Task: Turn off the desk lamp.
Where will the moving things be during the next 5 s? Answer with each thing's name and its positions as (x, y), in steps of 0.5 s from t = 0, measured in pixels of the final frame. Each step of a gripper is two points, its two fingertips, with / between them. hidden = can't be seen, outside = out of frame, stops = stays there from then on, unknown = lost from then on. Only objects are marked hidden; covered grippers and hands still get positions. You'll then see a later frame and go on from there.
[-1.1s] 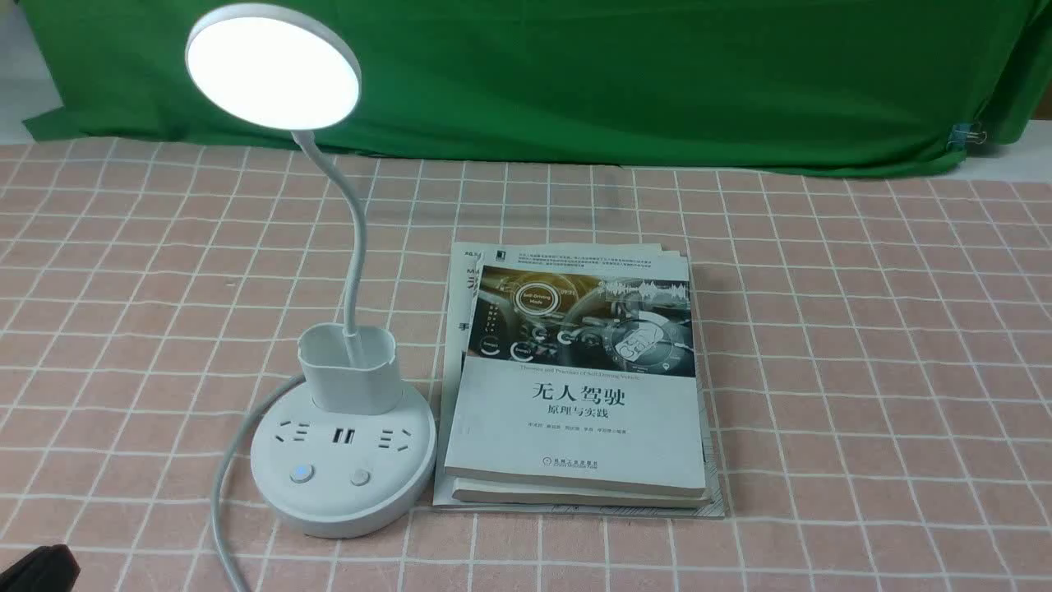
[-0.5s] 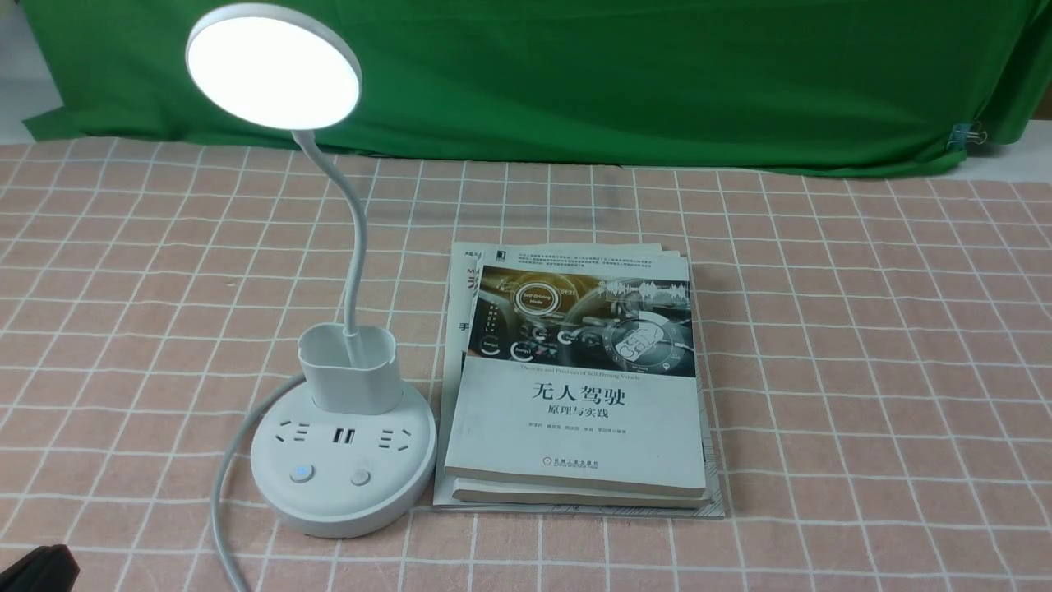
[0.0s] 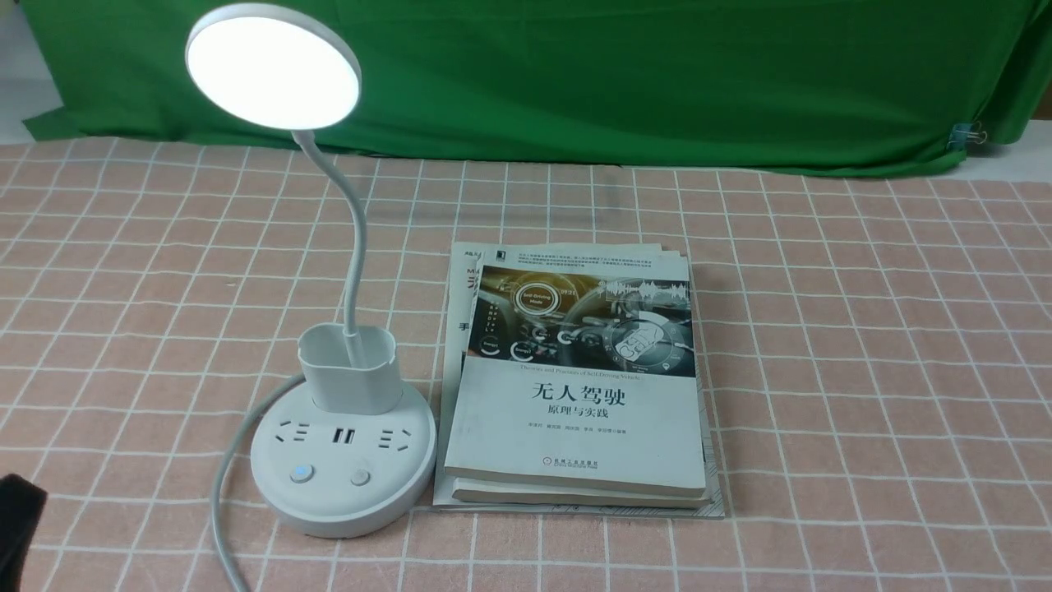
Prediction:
robot's left gripper: (20, 475)/(21, 474) (31, 432)/(31, 432) (213, 506)/(214, 506) (348, 483)/(348, 484) (380, 454)/(381, 454) (380, 461)/(380, 461) (373, 442)/(373, 442) (376, 456)/(376, 456) (364, 432)/(365, 433) (314, 456)/(315, 456) (189, 471)/(189, 472)

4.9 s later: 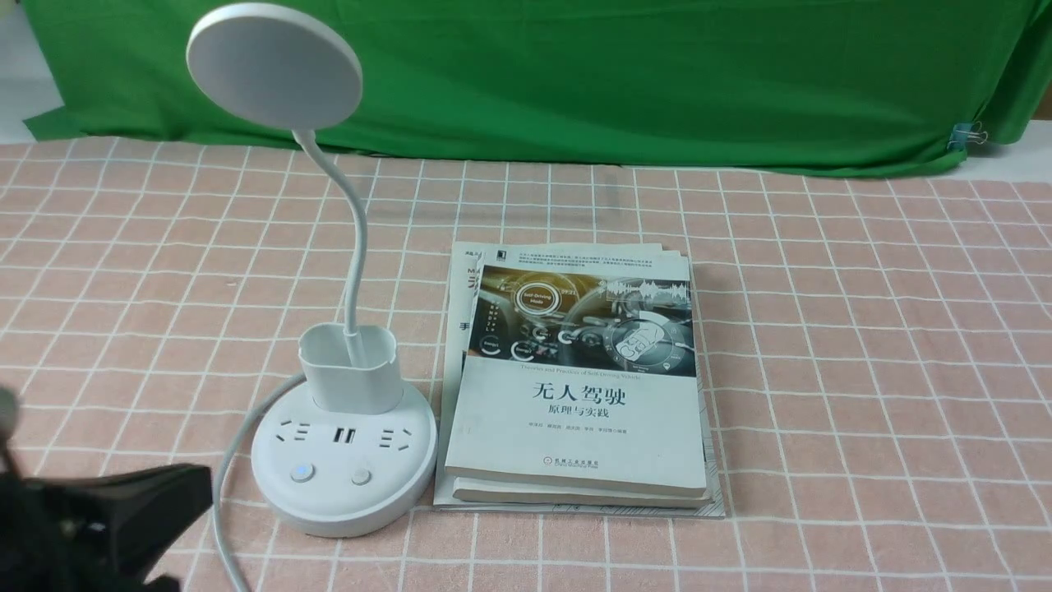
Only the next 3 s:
robot's left gripper: (215, 459)/(215, 459) (166, 466)/(166, 467) (64, 456)/(64, 456) (48, 538)/(49, 538) stops

